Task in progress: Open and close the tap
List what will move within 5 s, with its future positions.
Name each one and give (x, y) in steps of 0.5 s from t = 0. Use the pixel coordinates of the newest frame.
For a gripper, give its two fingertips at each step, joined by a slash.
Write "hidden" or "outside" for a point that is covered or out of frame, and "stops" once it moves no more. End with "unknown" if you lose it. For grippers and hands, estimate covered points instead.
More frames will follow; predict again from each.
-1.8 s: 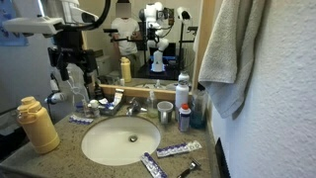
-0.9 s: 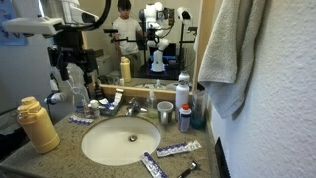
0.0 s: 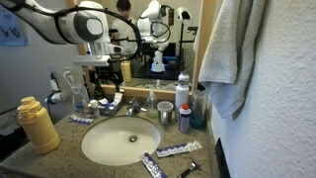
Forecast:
gripper: (118, 91)/(101, 91) (128, 95)/(113, 95) (134, 101)/(120, 100) (138, 104)/(124, 103) (139, 101)/(128, 100) (135, 102)/(131, 102) (135, 102)/(131, 102) (134, 101)/(130, 101) (134, 96)/(130, 96) stops

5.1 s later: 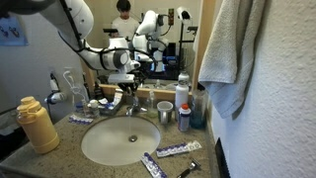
gripper: (134, 95)/(130, 95) (134, 95)/(130, 95) (134, 96)/(130, 96) (133, 98)/(130, 98) (134, 100)/(130, 100) (134, 101)/(130, 100) stops

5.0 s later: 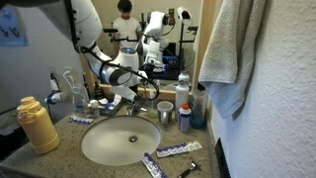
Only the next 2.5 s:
gripper: (134, 103)/(131, 101) (131, 111)/(125, 108) (119, 130)/(106, 122) (109, 111)/(95, 105) (107, 84)/(92, 82) unknown

